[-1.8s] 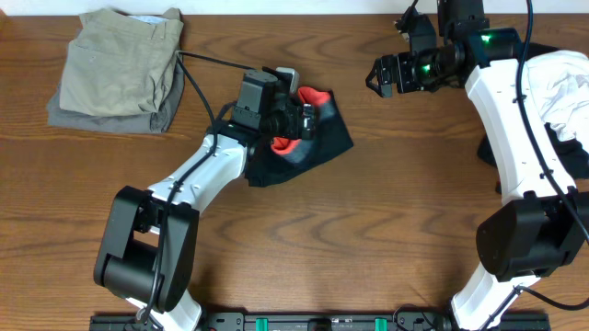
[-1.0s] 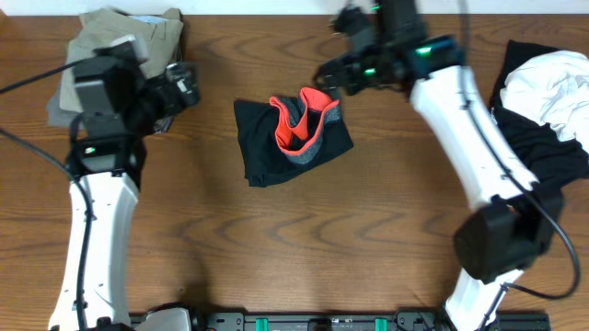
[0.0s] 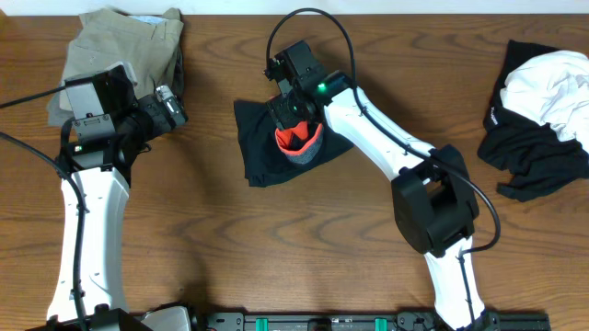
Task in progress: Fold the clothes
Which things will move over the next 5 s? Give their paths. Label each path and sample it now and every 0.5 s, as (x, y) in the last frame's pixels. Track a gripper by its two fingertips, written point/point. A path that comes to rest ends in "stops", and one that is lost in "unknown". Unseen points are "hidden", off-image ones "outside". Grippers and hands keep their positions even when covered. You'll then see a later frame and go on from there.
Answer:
black shorts with red waistband: (293, 138) (291, 139) (304, 136) (307, 135) (310, 134) (311, 134) (311, 134) (311, 134) (308, 133) (288, 128) (251, 118)
robot's left gripper: (141, 114)/(181, 96) (141, 114)/(181, 97) (140, 114)/(181, 97) (140, 114)/(181, 97) (240, 93)/(282, 97) (332, 94)/(369, 109) (336, 100)/(373, 118) (336, 111)/(372, 130) (332, 122)/(363, 143) (316, 130)/(318, 132) (275, 116)/(278, 118)
robot's right gripper: (273, 115)/(296, 102) (285, 116)/(285, 116) (338, 95)/(338, 95) (340, 106)/(376, 103) (403, 72)/(444, 78) (413, 79)/(454, 87) (438, 63)/(480, 74) (469, 63)/(511, 78) stops

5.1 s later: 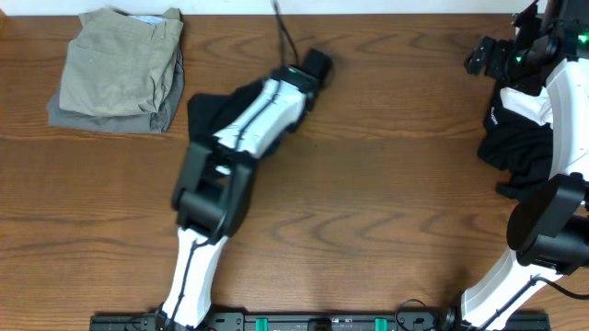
black shorts with red waistband: (243, 116) (225, 87) (175, 78) (88, 65) (82, 68) (91, 68) (99, 58) (109, 52) (113, 52) stops
robot's left gripper: (266, 107)/(268, 109) (222, 64)/(226, 65) (150, 44)/(154, 43) (61, 35)/(64, 32) (55, 42)/(58, 39) (59, 34)/(61, 31) (89, 13)/(91, 9) (91, 15)/outside (77, 7)/outside outside (74, 12)/(117, 3)
robot's right gripper: (467, 62)/(508, 77) (467, 61)/(508, 76) (465, 61)/(507, 76) (445, 59)/(487, 71) (428, 62)/(469, 71) (428, 67)/(470, 77) (429, 67)/(470, 77) (429, 65)/(471, 75) (425, 63)/(467, 72) stops

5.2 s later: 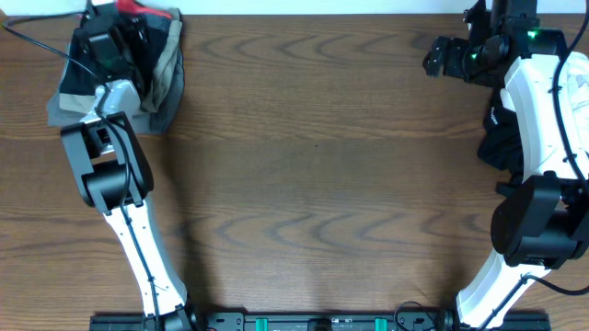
robot's left gripper: (90, 31)/(130, 24) (87, 31)/(127, 24) outside (63, 61)/(116, 38) (69, 70)/(121, 46) stops
robot's right gripper: (425, 62)/(467, 72) (425, 63)/(467, 73) (424, 52)/(466, 58) (378, 32)/(419, 21) (364, 31)/(405, 18) (352, 40)/(392, 27) (362, 48)/(403, 38) (390, 22)/(441, 10) (428, 85)/(486, 76) (437, 162)/(493, 158) (431, 180)/(484, 177)

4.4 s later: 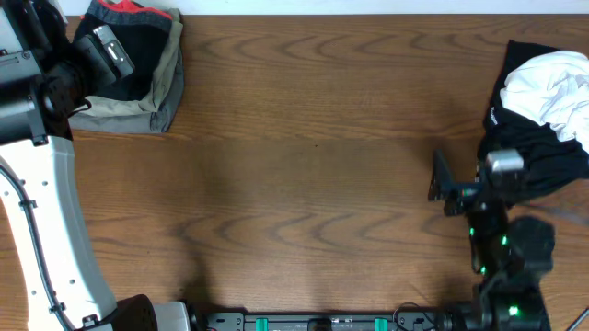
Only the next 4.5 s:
robot's left gripper: (70, 70)/(121, 46) (70, 70)/(121, 46) (70, 70)/(121, 46) (70, 70)/(121, 46) (71, 75)/(123, 51) (113, 93)/(164, 80) (141, 174)/(190, 167) (151, 185)/(199, 181) stops
robot's right gripper: (437, 154)/(493, 149) (431, 179)/(483, 176) (430, 185)/(481, 182) stops

